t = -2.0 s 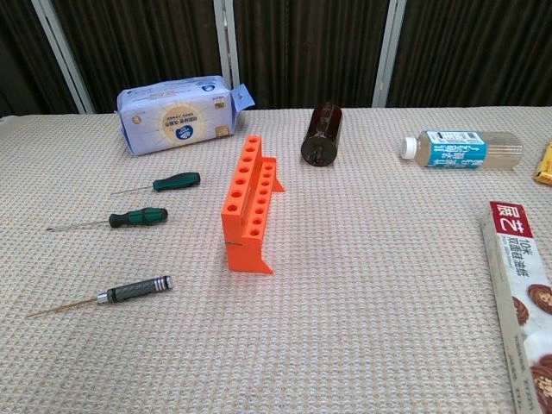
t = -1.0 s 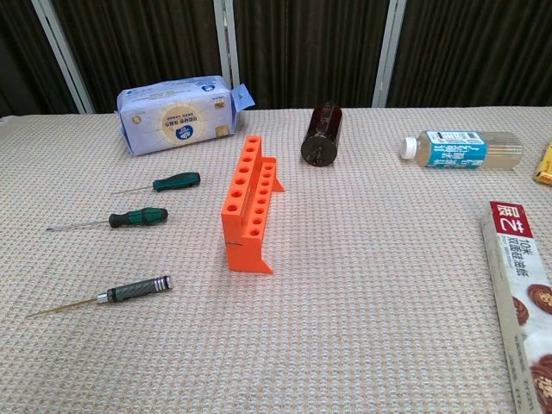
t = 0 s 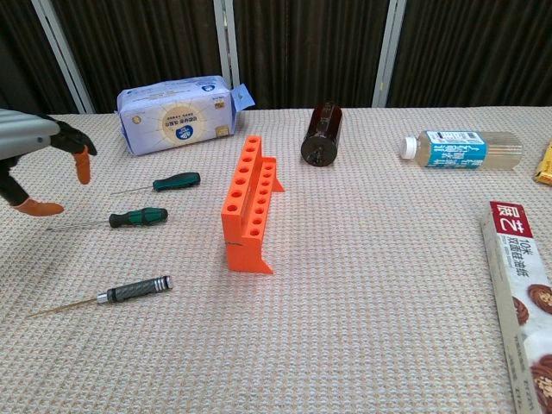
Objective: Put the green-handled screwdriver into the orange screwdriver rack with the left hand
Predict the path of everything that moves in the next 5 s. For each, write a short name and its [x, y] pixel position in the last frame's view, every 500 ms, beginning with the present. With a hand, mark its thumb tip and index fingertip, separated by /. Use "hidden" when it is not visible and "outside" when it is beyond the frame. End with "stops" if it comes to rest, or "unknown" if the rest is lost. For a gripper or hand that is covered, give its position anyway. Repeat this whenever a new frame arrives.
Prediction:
large green-and-black screwdriver: [125, 219] [125, 219] [125, 219] [124, 220] [133, 197] [155, 131] [195, 83] [218, 70] [228, 84] [232, 110] [229, 141]
five-fingered robot hand: [62, 209]/[85, 182] [128, 213]/[146, 193] [137, 222]/[155, 204] [143, 225]/[156, 209] [151, 198]/[160, 182] [155, 114]/[154, 92] [185, 55]/[179, 35] [207, 40]/[202, 20] [220, 56]/[216, 33] [224, 84]/[220, 57] [221, 119]/[220, 89]

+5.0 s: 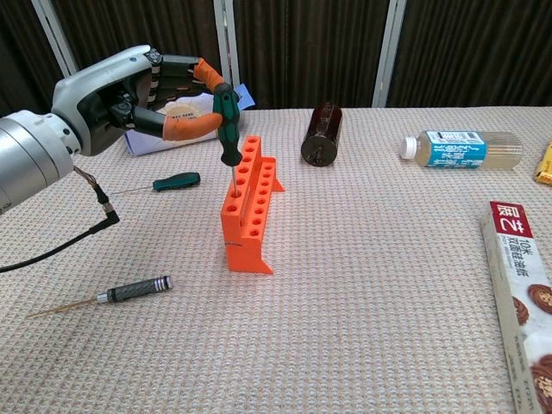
large green-and-black screwdriver: [229, 141] [232, 172] [230, 178] stops
small green screwdriver: [169, 183] [169, 183] [169, 183] [169, 183] [169, 183] [169, 183] [169, 183] [171, 181] [170, 181] [172, 180] [177, 160]
five-fingered robot hand: [221, 119]/[220, 89] [222, 154]/[224, 128] [222, 160]/[225, 135] [182, 121]/[200, 85] [126, 108]/[145, 119] [122, 166]/[129, 163] [166, 180]/[175, 165] [183, 192]/[191, 173] [180, 187]/[186, 168] [185, 187]/[190, 174] [186, 160]/[190, 147]

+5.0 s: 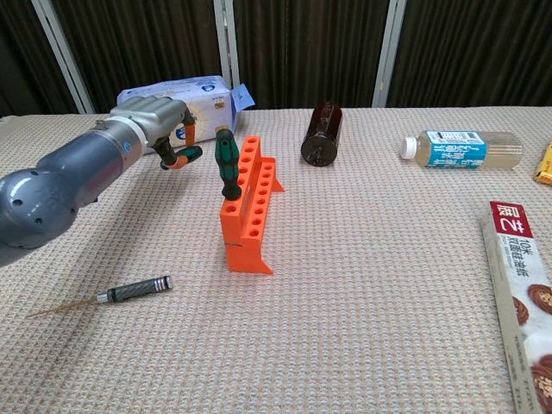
small green screwdriver: [177, 160] [171, 86] [202, 62] [244, 73] [245, 74] [240, 76] [239, 85] [241, 105] [241, 127] [239, 138] [242, 142]
five-fingered robot hand: [186, 160]/[190, 147] [169, 72]/[165, 58] [191, 43]/[186, 31] [233, 54]/[228, 41] [235, 55]/[230, 42] [230, 58]/[226, 44] [230, 68]/[226, 53] [233, 89]/[230, 73] [234, 113]/[232, 95] [232, 126]/[231, 107] [225, 124]/[227, 93]

